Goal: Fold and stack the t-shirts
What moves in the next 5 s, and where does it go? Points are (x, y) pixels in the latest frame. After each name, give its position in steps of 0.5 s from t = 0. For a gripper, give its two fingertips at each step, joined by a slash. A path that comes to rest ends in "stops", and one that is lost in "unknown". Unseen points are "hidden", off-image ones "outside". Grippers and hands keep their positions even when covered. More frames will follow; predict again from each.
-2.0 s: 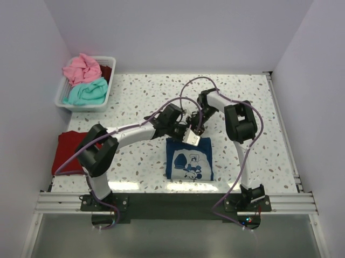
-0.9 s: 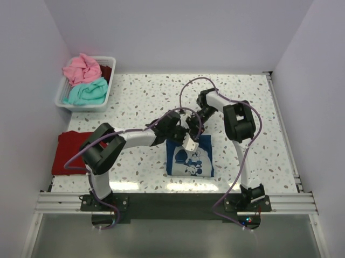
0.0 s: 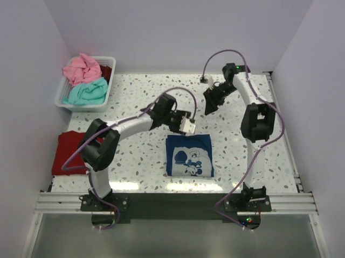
blue t-shirt with white cartoon print: (190, 156) (190, 156) (190, 156) (189, 155) (186, 152) (183, 145) (182, 143) (182, 142) (185, 136) (185, 132) (185, 132)
robot's left gripper: (189, 119)/(186, 129) (171, 130)/(173, 137) (169, 134)/(172, 139) (171, 135)/(173, 138) (171, 132)/(171, 132) (171, 122)/(171, 122) (171, 122)/(171, 122) (171, 122)/(171, 122) (170, 118)/(170, 118) (162, 108)/(169, 114) (175, 111)/(182, 114)
robot's right gripper: (205, 114)/(208, 109) (204, 132)/(208, 129) (203, 139)/(205, 137) (204, 137)/(207, 134) (206, 133)/(206, 133) (204, 122)/(205, 121) (204, 126)/(208, 124) (204, 131)/(204, 131) (206, 121)/(206, 121) (200, 115)/(210, 111) (184, 114)/(193, 116)

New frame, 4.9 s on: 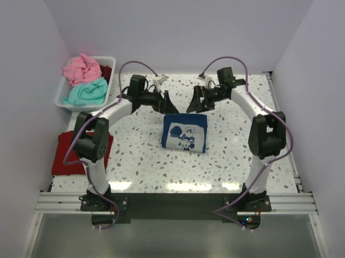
robot's left gripper: (172, 109)/(179, 112) (174, 116)/(179, 114) (180, 127)/(185, 128) (172, 140)/(178, 137) (177, 110)/(184, 111) (176, 112)/(183, 111) (137, 79)/(150, 85) (127, 116)/(142, 116) (127, 118)/(141, 117) (137, 131)/(149, 128) (156, 133)/(163, 126)
robot's right gripper: (187, 112)/(196, 112) (187, 113)/(195, 119) (183, 126)/(190, 134) (189, 137)/(195, 145) (186, 109)/(193, 113) (188, 113)/(195, 118) (185, 105)/(195, 98) (165, 147)/(169, 138) (165, 148)/(166, 142) (168, 143)/(168, 143) (175, 134)/(175, 134)

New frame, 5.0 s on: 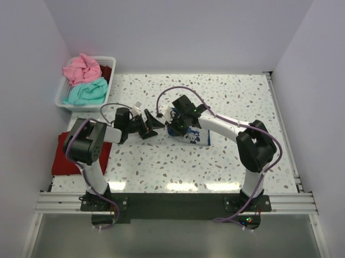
blue t-shirt with white cartoon print: (189, 128) (187, 131) (181, 137) (163, 140) (135, 143) (114, 147) (105, 146) (99, 143) (94, 145) (89, 149) (82, 151)
robot's left gripper: (158, 133)/(165, 126) (168, 132)/(174, 123) (171, 135)/(174, 131) (150, 133)/(151, 133) (125, 136)/(126, 137) (106, 139)/(107, 139) (100, 139)/(101, 140) (95, 135)/(96, 136) (86, 139)/(86, 140) (73, 141)/(74, 141) (60, 143)/(69, 145)
robot's right gripper: (174, 135)/(175, 134) (172, 136)/(172, 136) (169, 144)/(169, 144) (167, 148)/(173, 135) (176, 140)/(183, 128) (178, 144)/(186, 131) (178, 144)/(186, 131) (179, 144)/(187, 131) stops

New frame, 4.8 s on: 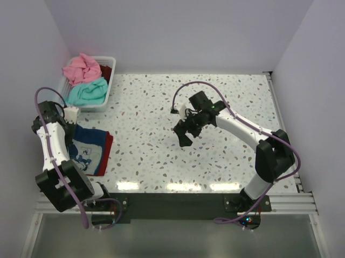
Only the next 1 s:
blue t-shirt with white cartoon print: (86, 150) (79, 152) (79, 152)
robot's left gripper: (68, 144)/(69, 144) (44, 129)/(66, 133) (100, 84)/(118, 95)
robot's right gripper: (180, 146)/(188, 133) (182, 145)/(190, 132) (196, 130)/(208, 120)

